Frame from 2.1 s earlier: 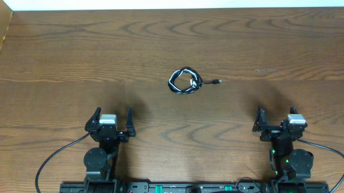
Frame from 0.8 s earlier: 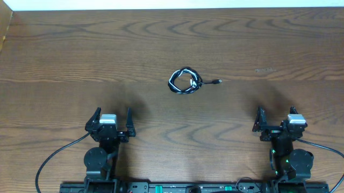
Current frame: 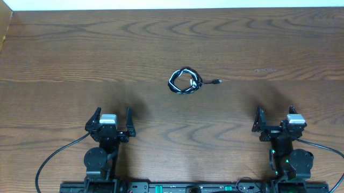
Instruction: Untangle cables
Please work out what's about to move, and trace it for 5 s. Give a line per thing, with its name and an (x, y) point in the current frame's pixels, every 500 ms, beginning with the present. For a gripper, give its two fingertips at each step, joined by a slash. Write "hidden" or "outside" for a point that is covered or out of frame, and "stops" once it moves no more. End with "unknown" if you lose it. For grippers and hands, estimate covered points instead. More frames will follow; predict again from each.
black cable: (188, 81) (188, 81) (188, 81) (188, 81) (188, 81) (188, 81) (188, 81) (188, 81) (192, 79) (199, 72) (195, 69)
white cable: (185, 81) (185, 81) (185, 81) (185, 81) (185, 81) (185, 81) (185, 81) (185, 81) (189, 77) (196, 68) (192, 65)
robot's left gripper: (104, 107)/(132, 109) (99, 105)/(128, 107) (100, 92)/(130, 96) (107, 70)/(135, 72) (131, 50)/(155, 52) (164, 62)/(177, 62) (169, 80)/(180, 79) (169, 88)/(178, 85) (177, 86)/(178, 86) (185, 63)/(186, 63) (176, 61)/(178, 61)
robot's right gripper: (259, 107)/(288, 107) (258, 106)/(289, 104) (261, 102)/(292, 98) (251, 84)/(280, 79) (241, 60)/(266, 56) (230, 69)/(243, 70) (227, 72)/(241, 73) (229, 72)/(244, 73) (227, 73)/(242, 74) (208, 71)/(221, 70) (209, 74)/(220, 77)

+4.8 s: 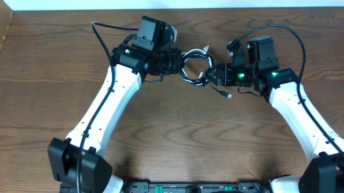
black cable: (199, 71) (189, 67) (190, 70) (188, 70) (186, 71) (183, 76) (182, 83) (181, 86) (181, 86) (183, 83) (185, 61)
white cable: (196, 66) (187, 63) (188, 67) (185, 67) (184, 67) (181, 70) (180, 78) (180, 80) (180, 80) (184, 76) (187, 53)
robot's left gripper: (184, 63)/(185, 63) (173, 62)/(174, 61) (175, 67)/(176, 66) (170, 69)/(171, 69) (173, 70)/(174, 70) (189, 75)/(190, 75) (190, 71)/(191, 71) (176, 77)/(178, 76) (170, 91)/(175, 89) (173, 88)/(174, 88) (174, 60)/(175, 60)
robot's right gripper: (206, 74)/(217, 74) (203, 81)/(214, 83) (197, 87)/(206, 82) (203, 78)/(203, 78) (195, 64)/(195, 64) (185, 69)/(185, 69) (184, 71)/(194, 73) (208, 81)/(222, 85) (210, 82)/(225, 86) (210, 82)/(224, 86) (194, 79)/(205, 81)

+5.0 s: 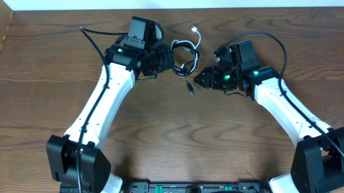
black cable: (185, 61) (184, 59) (189, 59) (192, 63) (195, 66) (197, 70) (194, 66) (192, 63) (190, 61) (197, 65) (203, 69)
white cable: (187, 53) (184, 52) (189, 53) (193, 56) (197, 60) (201, 63) (198, 59) (195, 56) (193, 54) (198, 57) (202, 60)
robot's left gripper: (174, 60)/(175, 60) (174, 59)/(175, 58) (179, 60)/(180, 60) (196, 67)/(197, 67) (196, 67)/(197, 67) (199, 62)/(199, 62) (194, 49)/(194, 49) (195, 46)/(196, 46) (196, 43)/(196, 43) (197, 38)/(197, 38) (184, 55)/(184, 54)
robot's right gripper: (194, 79)/(205, 81) (187, 84)/(193, 84) (193, 73)/(193, 73) (202, 63)/(205, 63) (199, 63)/(212, 65) (202, 66)/(212, 66) (194, 66)/(202, 63) (191, 61)/(199, 59) (184, 61)/(192, 59) (190, 54)/(190, 54) (217, 55)/(217, 55)

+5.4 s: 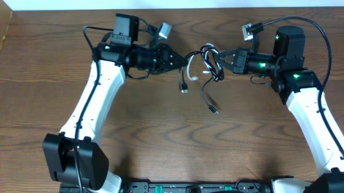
black cable: (207, 72) (208, 72) (213, 76) (217, 78) (211, 74) (210, 71) (209, 76) (199, 76) (206, 71) (213, 67) (216, 67)
white cable: (206, 62) (208, 63) (213, 68) (218, 72) (214, 66) (213, 64) (212, 68) (203, 67) (206, 64) (210, 60) (211, 60)
robot's left gripper: (187, 62)/(188, 62) (203, 64)/(203, 64) (199, 62)/(207, 59) (194, 70)/(200, 69) (213, 67)/(215, 71) (222, 67)/(225, 72) (222, 68)/(222, 69) (209, 63)/(209, 62) (209, 63)/(209, 62) (207, 57)/(207, 57) (193, 54)/(193, 54)
robot's right gripper: (215, 57)/(215, 57) (208, 61)/(208, 61) (208, 63)/(208, 63) (219, 65)/(219, 65) (215, 53)/(215, 53) (212, 53)/(212, 53) (213, 45)/(223, 54) (218, 58)/(229, 57) (205, 69)/(211, 68) (207, 68)/(207, 68) (254, 85)/(254, 85)

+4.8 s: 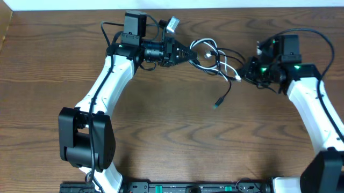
black cable: (218, 64) (214, 72) (210, 79) (206, 85) (205, 85) (207, 78) (203, 68) (206, 70) (201, 73) (196, 76) (194, 79)
white cable: (212, 58) (211, 63) (210, 67) (209, 70) (209, 69) (207, 66) (205, 57) (206, 59) (200, 64) (195, 70) (193, 69)
robot's left gripper: (195, 55)/(195, 55) (189, 52)/(189, 52) (203, 63)/(203, 63) (205, 64)/(205, 64) (205, 64)/(205, 63) (201, 59)/(201, 58) (201, 58)/(201, 58) (201, 61)/(201, 62) (193, 61)/(193, 60) (191, 59)/(191, 59) (178, 52)/(178, 52)
robot's right gripper: (239, 73)/(239, 73) (260, 85)/(267, 88) (225, 58)/(238, 57) (211, 68)/(217, 65) (204, 67)/(204, 67) (247, 83)/(247, 83) (231, 64)/(245, 60) (213, 70)/(222, 67) (200, 75)/(207, 72) (214, 83)/(216, 83) (226, 77)/(235, 79)

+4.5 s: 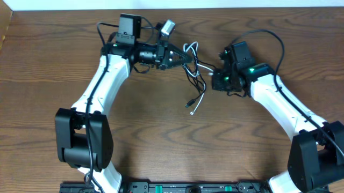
black cable: (196, 76) (194, 79) (191, 81) (189, 85) (194, 79) (193, 80) (193, 82) (200, 81) (213, 77) (217, 78) (218, 78)
white cable: (195, 70) (193, 69) (192, 69) (192, 72) (193, 72) (194, 73) (196, 73) (204, 70) (216, 67) (218, 69) (219, 68)
robot's left gripper: (191, 59)/(191, 59) (178, 52)/(178, 52) (182, 54)/(182, 54) (191, 58)/(191, 58) (191, 58)/(191, 58) (191, 58)/(191, 58) (196, 58)/(196, 58) (196, 57)/(197, 54) (195, 60)/(199, 62) (208, 61)/(212, 68) (204, 50)/(208, 63)
robot's right gripper: (214, 83)/(216, 83) (226, 77)/(235, 79) (210, 62)/(223, 61) (192, 76)/(204, 75) (210, 75)/(221, 78) (209, 60)/(222, 55) (191, 58)/(201, 59) (199, 55)/(199, 55) (215, 52)/(215, 52) (212, 54)/(212, 54) (213, 54)/(213, 54)

